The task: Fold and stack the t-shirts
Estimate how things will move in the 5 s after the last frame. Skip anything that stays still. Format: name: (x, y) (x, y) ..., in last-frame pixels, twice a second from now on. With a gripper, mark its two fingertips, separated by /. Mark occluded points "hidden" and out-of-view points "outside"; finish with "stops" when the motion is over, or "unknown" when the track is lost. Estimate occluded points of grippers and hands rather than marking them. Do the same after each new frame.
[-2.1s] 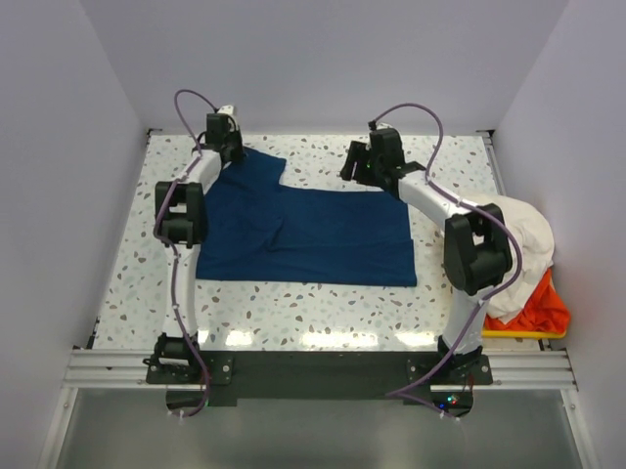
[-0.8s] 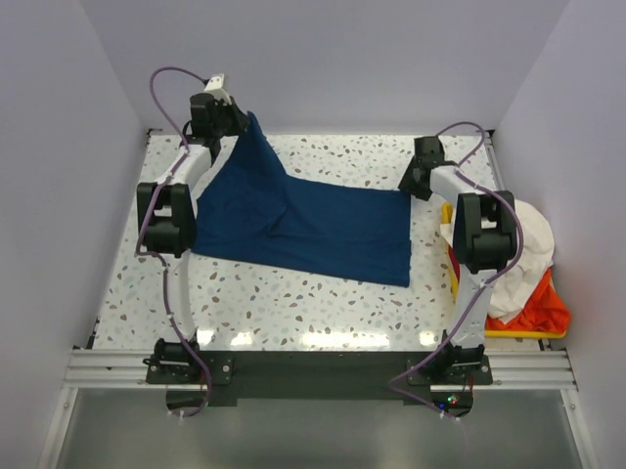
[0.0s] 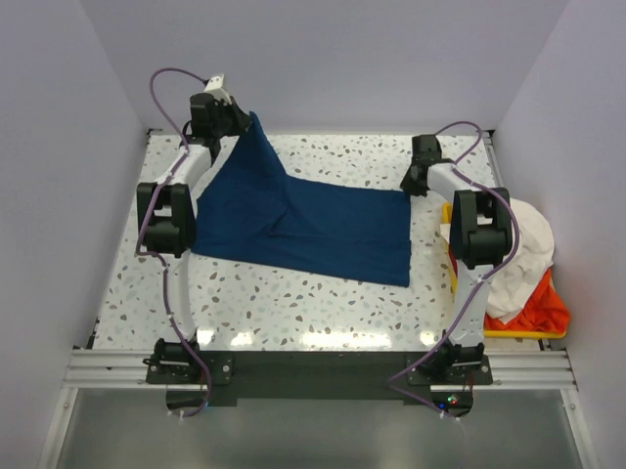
dark blue t-shirt: (291, 217) (291, 216) (294, 219) (297, 227) (299, 233) (301, 235) stops
robot's left gripper: (251, 118)/(251, 118) (249, 117)/(249, 117) (238, 132)/(238, 132) (220, 162)/(220, 162) (209, 193)/(209, 193) (206, 204)/(206, 204) (204, 215)/(204, 215) (206, 221)/(206, 221) (207, 224)/(207, 224) (208, 221)/(208, 221) (207, 207)/(207, 207)
robot's right gripper: (409, 191)/(409, 191) (414, 187)/(414, 187) (418, 195)/(418, 195) (420, 208)/(420, 208) (420, 217)/(420, 217) (419, 222)/(419, 222) (419, 227)/(419, 227) (411, 226)/(419, 230) (389, 222)/(399, 225) (386, 234)/(394, 236) (391, 234)/(395, 235)

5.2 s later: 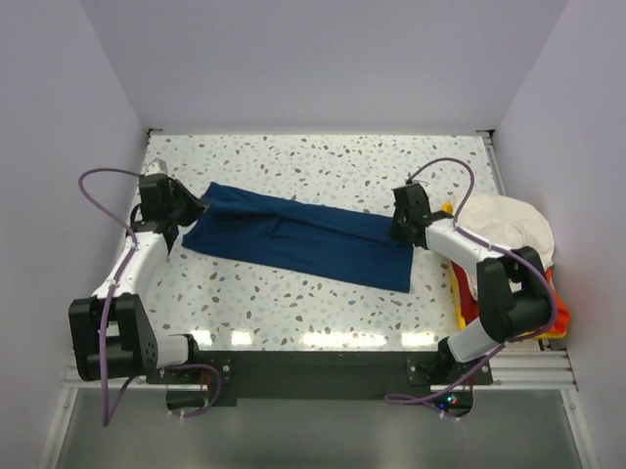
robot's left gripper: (206, 204)/(206, 204) (210, 232)/(210, 232) (214, 247)/(214, 247) (213, 233)/(213, 233) (213, 227)/(213, 227) (213, 228)/(213, 228) (212, 219)/(212, 219) (209, 212)/(209, 212) (208, 222)/(208, 222) (209, 229)/(209, 229) (211, 232)/(211, 232)
robot's right gripper: (394, 235)/(398, 236) (396, 237)/(400, 238) (322, 209)/(329, 208) (281, 208)/(289, 204) (279, 213)/(287, 208) (280, 219)/(288, 214) (283, 218)/(283, 218) (282, 207)/(282, 207) (287, 223)/(288, 222) (326, 206)/(337, 204) (410, 235)/(419, 238)

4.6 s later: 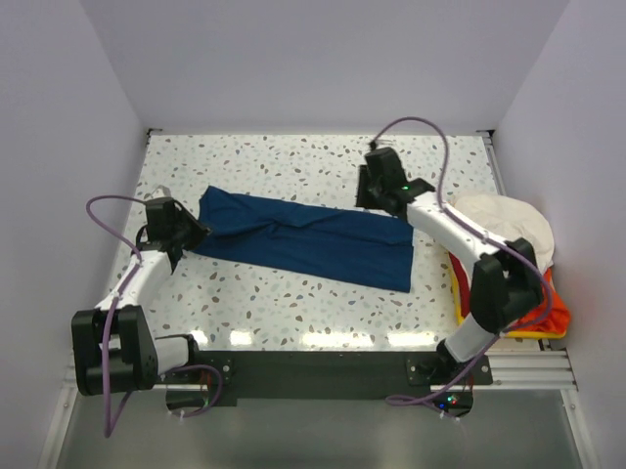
dark blue t-shirt: (302, 239) (302, 239) (302, 239) (302, 239) (303, 240) (305, 240) (305, 240) (305, 240) (308, 239) (271, 238) (256, 236)
robot's left gripper: (210, 229)/(210, 229) (211, 232)/(211, 232) (213, 232)/(213, 232) (213, 232)/(213, 232) (213, 233)/(213, 233) (214, 239)/(214, 239) (214, 247)/(220, 241) (217, 220)/(226, 214) (241, 215)/(245, 212) (260, 167)/(274, 160) (270, 144)/(284, 136)
robot's right gripper: (357, 200)/(367, 200) (411, 237)/(420, 240) (405, 240)/(411, 242) (414, 241)/(414, 241) (421, 241)/(421, 241) (415, 244)/(423, 246) (370, 220)/(382, 221) (367, 225)/(378, 225) (371, 241)/(382, 242) (285, 301)/(296, 301) (285, 282)/(298, 281)

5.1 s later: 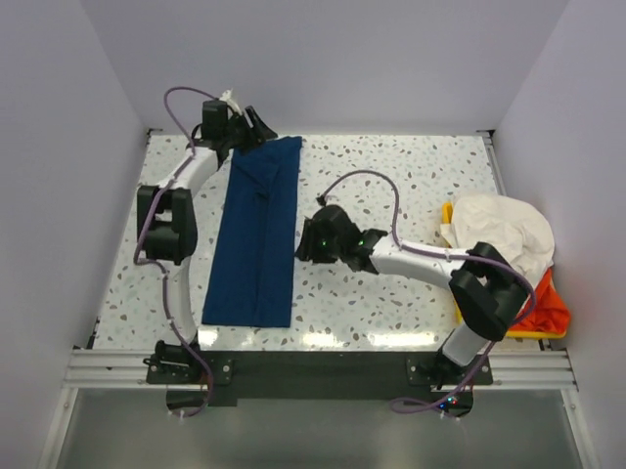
dark blue t-shirt: (255, 235) (255, 235) (255, 233) (277, 222) (288, 219) (290, 219) (291, 219) (291, 219) (293, 220) (298, 224) (298, 225)
robot's left gripper: (263, 142)/(276, 135) (257, 227)/(262, 224) (265, 245)/(269, 244) (292, 251)/(296, 250) (302, 252)/(306, 251) (259, 246)/(269, 242) (239, 280)/(250, 275) (240, 289)/(245, 286) (250, 294)/(250, 294) (261, 301)/(261, 301) (256, 305)/(263, 303)
robot's right gripper: (296, 254)/(308, 255) (279, 195)/(287, 196) (276, 188)/(284, 190) (301, 178)/(309, 181) (311, 176)/(320, 179) (340, 206)/(352, 211) (337, 298)/(350, 300) (321, 302)/(333, 305) (320, 304)/(328, 306) (335, 309)/(344, 310) (334, 308)/(344, 309)

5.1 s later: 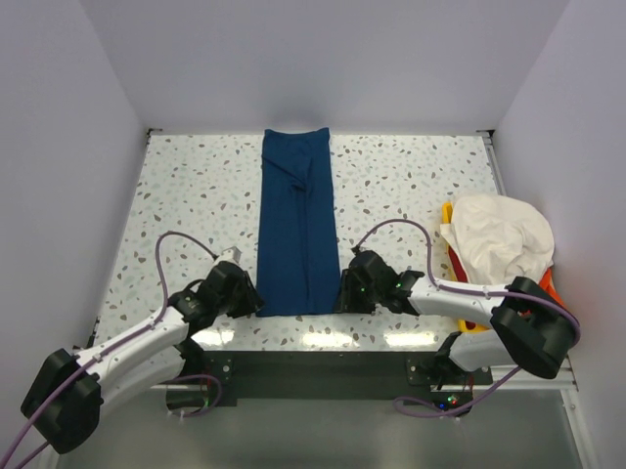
dark blue t-shirt: (298, 225) (298, 225) (298, 223) (298, 214) (297, 197) (297, 192) stops
robot's left gripper: (256, 305)/(263, 303) (260, 309)/(262, 309) (266, 309)/(266, 309) (282, 265)/(282, 265) (275, 214)/(275, 214) (271, 194)/(271, 194) (263, 192)/(272, 186) (267, 182)/(269, 181) (283, 232)/(283, 232) (274, 228)/(277, 227) (263, 248)/(275, 243)
robot's right gripper: (334, 308)/(344, 309) (332, 308)/(341, 309) (333, 308)/(337, 309) (326, 268)/(326, 268) (316, 217)/(316, 217) (324, 197)/(324, 197) (321, 190)/(330, 192) (324, 194)/(340, 197) (321, 235)/(333, 237) (330, 235)/(342, 237) (341, 242)/(354, 245)

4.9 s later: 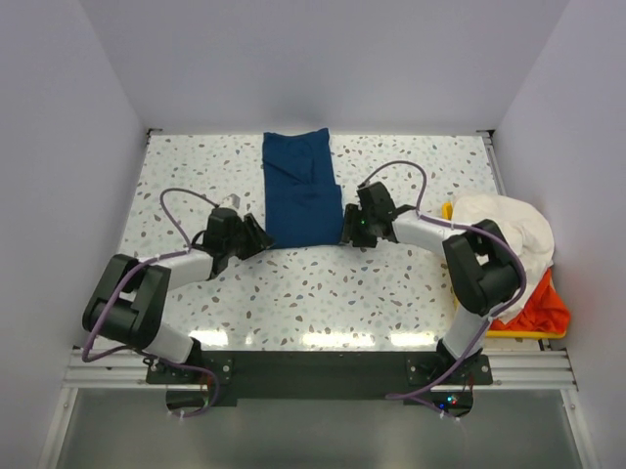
dark blue t-shirt: (300, 191) (300, 191) (304, 203) (310, 224) (314, 239) (316, 241) (321, 243) stops
robot's left gripper: (263, 245)/(273, 240) (266, 247)/(275, 242) (273, 245)/(273, 245) (271, 283)/(271, 283) (272, 295)/(272, 295) (270, 297)/(272, 296) (259, 299)/(270, 295) (262, 303)/(275, 300) (283, 310)/(293, 308) (288, 310)/(296, 307) (293, 310)/(295, 309)
robot's right gripper: (339, 241)/(353, 244) (337, 238)/(349, 241) (340, 240)/(340, 240) (356, 274)/(356, 274) (364, 288)/(364, 288) (365, 289)/(366, 289) (366, 292)/(376, 295) (372, 297)/(388, 301) (367, 290)/(381, 295) (368, 294)/(378, 298) (366, 294)/(372, 296)

